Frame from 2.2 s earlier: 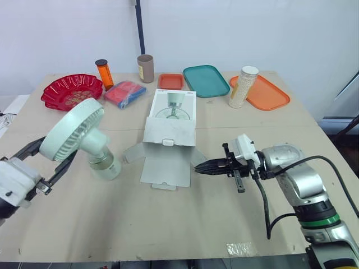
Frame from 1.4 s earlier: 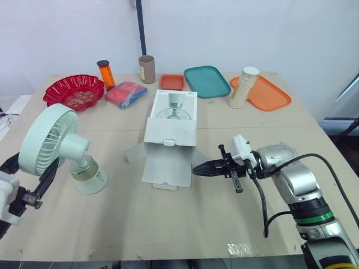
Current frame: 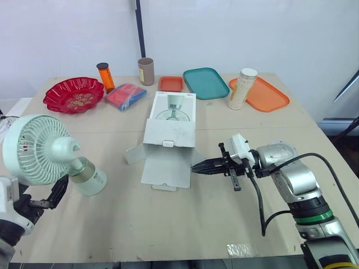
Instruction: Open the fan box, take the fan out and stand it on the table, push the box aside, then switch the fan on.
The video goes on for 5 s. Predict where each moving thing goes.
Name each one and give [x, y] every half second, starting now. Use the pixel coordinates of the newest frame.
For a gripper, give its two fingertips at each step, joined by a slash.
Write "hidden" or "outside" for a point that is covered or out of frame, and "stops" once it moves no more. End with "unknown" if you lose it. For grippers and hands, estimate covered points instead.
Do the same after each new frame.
white cardboard fan box: [170, 135] [170, 135] [170, 135] [170, 135] [170, 135] [170, 135] [170, 135] [170, 135] [169, 133] [183, 131] [223, 137]
left gripper: [35, 168]/[68, 175] [18, 160]/[56, 166] [37, 136]/[74, 148] [55, 112]/[91, 130] [112, 139]/[134, 165] [128, 167]/[143, 190] [136, 170]/[150, 193] [144, 168]/[158, 192] [147, 167]/[160, 191] [146, 170]/[158, 194] [150, 172]/[161, 197]
right gripper: [191, 168]/[191, 170] [189, 166]/[189, 170] [187, 166]/[187, 170] [185, 166]/[185, 170] [191, 161]/[191, 164] [199, 148]/[196, 156] [198, 146]/[191, 159] [194, 146]/[183, 164] [190, 145]/[183, 154] [207, 141]/[203, 144] [247, 146]/[243, 149]

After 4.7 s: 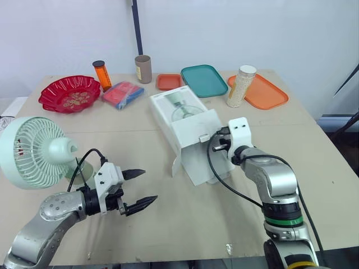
white cardboard fan box: [192, 131] [245, 141] [249, 142] [254, 143] stops
left gripper: [146, 171]/[158, 196] [153, 172]/[163, 198] [158, 176]/[165, 204] [163, 181]/[168, 210] [152, 176]/[160, 206] [131, 166]/[146, 195] [109, 155]/[132, 185] [68, 128]/[108, 151] [41, 131]/[81, 148] [18, 143]/[54, 154] [0, 155]/[33, 162]
right gripper: [217, 138]/[213, 141] [268, 151]/[263, 154] [267, 144]/[255, 156] [266, 136]/[247, 159] [246, 133]/[226, 158] [213, 132]/[198, 154] [181, 131]/[169, 151] [170, 130]/[160, 150] [165, 131]/[156, 152] [160, 133]/[152, 154] [156, 134]/[149, 156]

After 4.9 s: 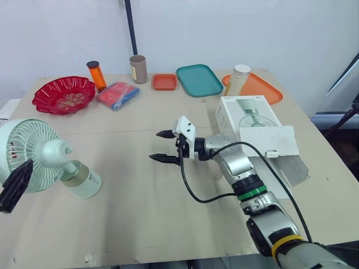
mint green desk fan: [47, 157] [47, 157] [47, 157] [47, 156] [57, 122] [92, 114] [106, 117] [121, 120] [120, 119] [121, 119] [123, 118]
left gripper: [0, 152]/[32, 159] [0, 166]/[38, 173] [8, 163]/[45, 168] [17, 158]/[42, 163] [31, 127]/[57, 131] [68, 114]/[91, 120] [86, 115]/[106, 122] [103, 117]/[120, 123] [103, 115]/[120, 122] [104, 115]/[121, 122] [92, 109]/[112, 116]
right gripper: [156, 134]/[149, 156] [155, 134]/[148, 157] [156, 134]/[149, 156] [157, 134]/[150, 156] [158, 134]/[150, 156] [164, 127]/[155, 148] [156, 122]/[144, 142] [149, 117]/[134, 136] [143, 120]/[130, 135] [139, 123]/[131, 133] [139, 123]/[132, 132]

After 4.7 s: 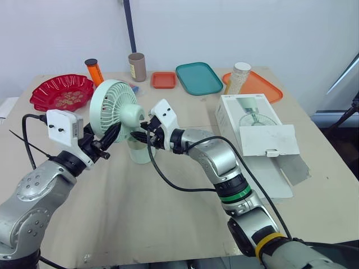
mint green desk fan: [121, 119] [125, 117] [128, 115] [140, 119] [163, 133] [170, 149] [166, 155] [164, 156] [163, 156] [162, 155] [159, 155]
left gripper: [104, 115]/[121, 122] [84, 105]/[106, 113] [63, 95]/[91, 103] [66, 102]/[91, 109] [106, 133]/[115, 136] [134, 156]/[136, 157] [149, 168]/[150, 170] [156, 173]/[157, 175] [157, 173]/[158, 176] stops
right gripper: [138, 124]/[130, 133] [140, 123]/[133, 131] [142, 121]/[136, 128] [152, 126]/[146, 132] [172, 140]/[168, 147] [178, 153]/[174, 162] [175, 156]/[171, 166] [174, 157]/[170, 167] stops

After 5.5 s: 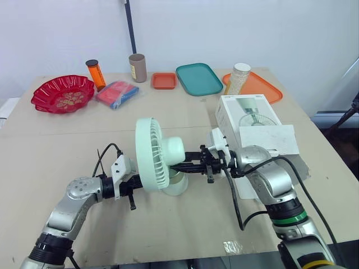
mint green desk fan: [160, 156] [165, 157] [168, 156] [171, 156] [184, 159] [184, 152] [178, 141] [158, 132] [146, 129] stops
left gripper: [159, 175]/[160, 178] [159, 174]/[160, 176] [160, 174]/[161, 176] [155, 173]/[156, 176] [149, 177]/[150, 179] [148, 175]/[150, 177] [139, 175]/[141, 177] [121, 179]/[123, 181] [118, 176]/[121, 179] [118, 168]/[126, 176] [118, 160]/[130, 172]
right gripper: [173, 157]/[169, 167] [176, 159]/[172, 168] [177, 159]/[173, 168] [179, 159]/[175, 168] [191, 160]/[187, 171] [194, 157]/[189, 168] [187, 149]/[182, 159] [169, 140]/[165, 146] [160, 135]/[156, 143] [177, 135]/[172, 150] [194, 136]/[187, 156]

